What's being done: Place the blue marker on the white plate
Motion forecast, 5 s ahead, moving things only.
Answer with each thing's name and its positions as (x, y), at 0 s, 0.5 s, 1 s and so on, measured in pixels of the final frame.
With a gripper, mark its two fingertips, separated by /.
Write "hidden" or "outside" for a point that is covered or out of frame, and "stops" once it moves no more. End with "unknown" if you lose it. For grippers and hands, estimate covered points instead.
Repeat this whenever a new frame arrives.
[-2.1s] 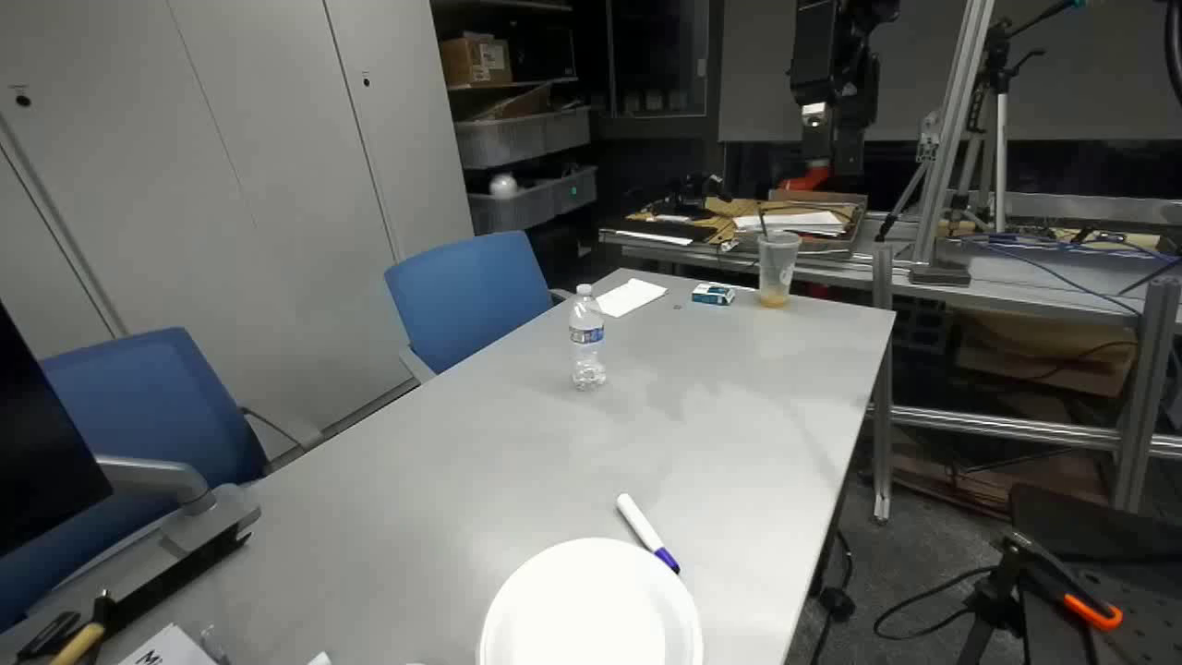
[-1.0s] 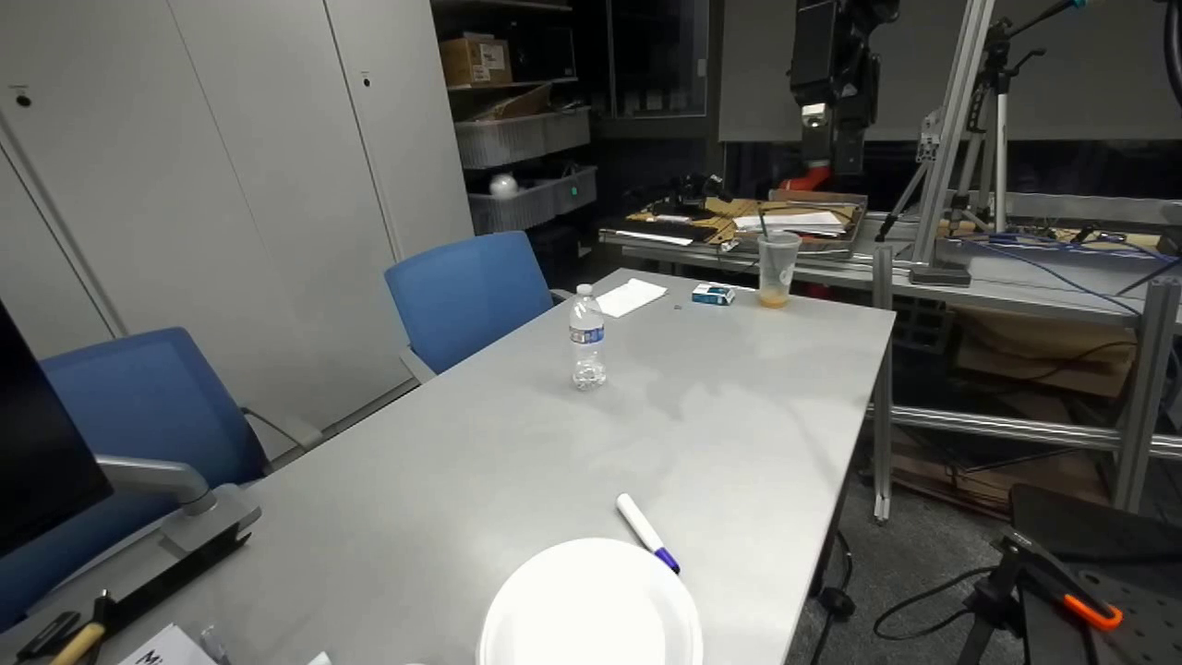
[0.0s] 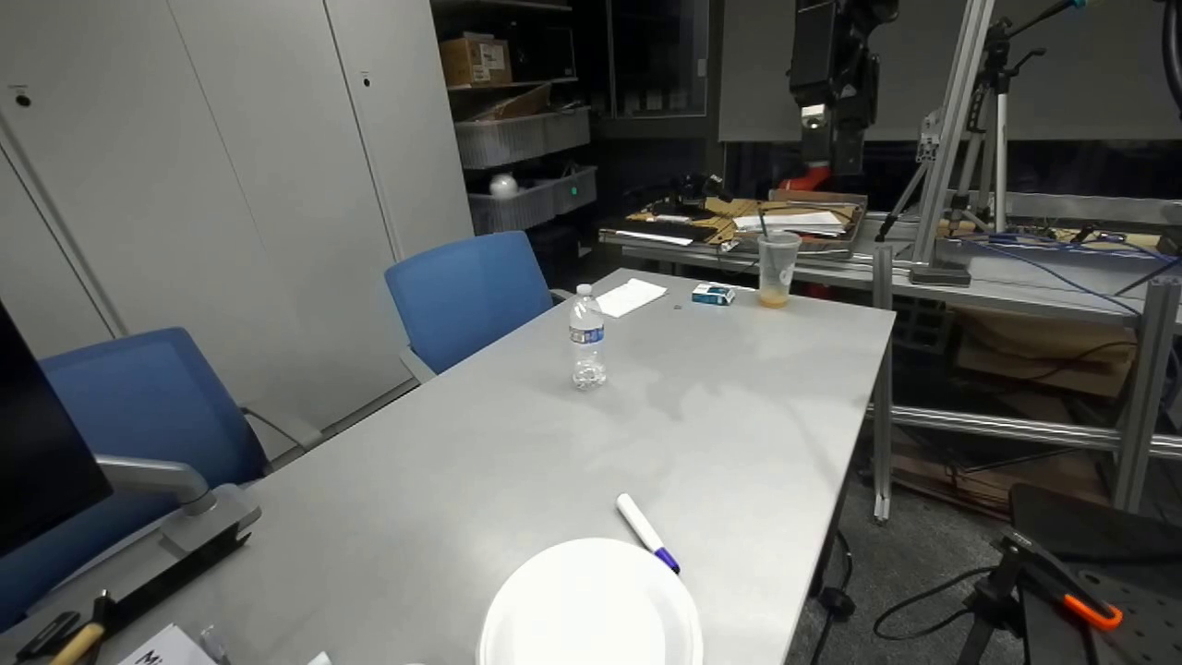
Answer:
gripper: (849, 172)/(819, 163) (845, 170)/(816, 168) (807, 228)/(780, 244) (796, 234)/(766, 251) (746, 304)/(702, 329) (705, 379)/(655, 403) (698, 384)/(648, 408) (701, 418)/(650, 445) (674, 462)/(619, 488) (658, 490)/(603, 512) (644, 503)/(612, 514)

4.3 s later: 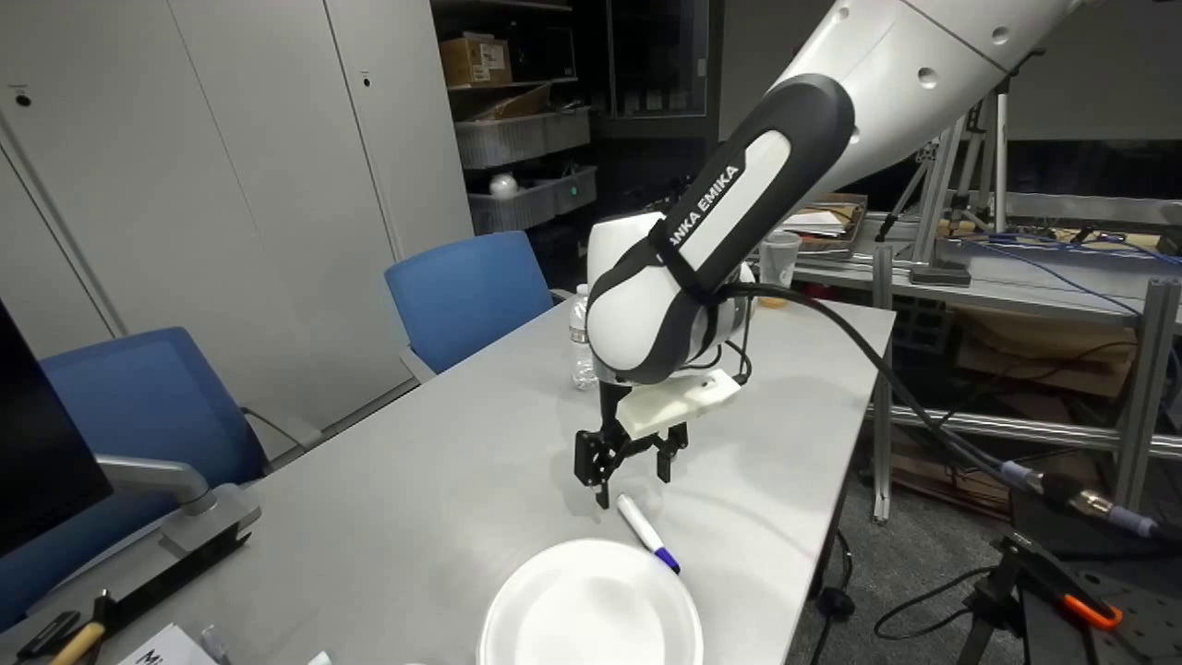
white marker with blue cap: (646, 534) (647, 532) (648, 530) (646, 526) (642, 527) (655, 521) (676, 499) (642, 557) (598, 598) (587, 624) (580, 639)
gripper: (663, 478)/(608, 503) (651, 501)/(605, 518) (638, 501)/(622, 506) (636, 498)/(620, 503) (617, 491)/(601, 499) (624, 489)/(610, 500) (643, 468)/(631, 480) (603, 519)/(589, 532) (566, 555)/(549, 567) (562, 564)/(524, 591) (612, 539)/(557, 584)

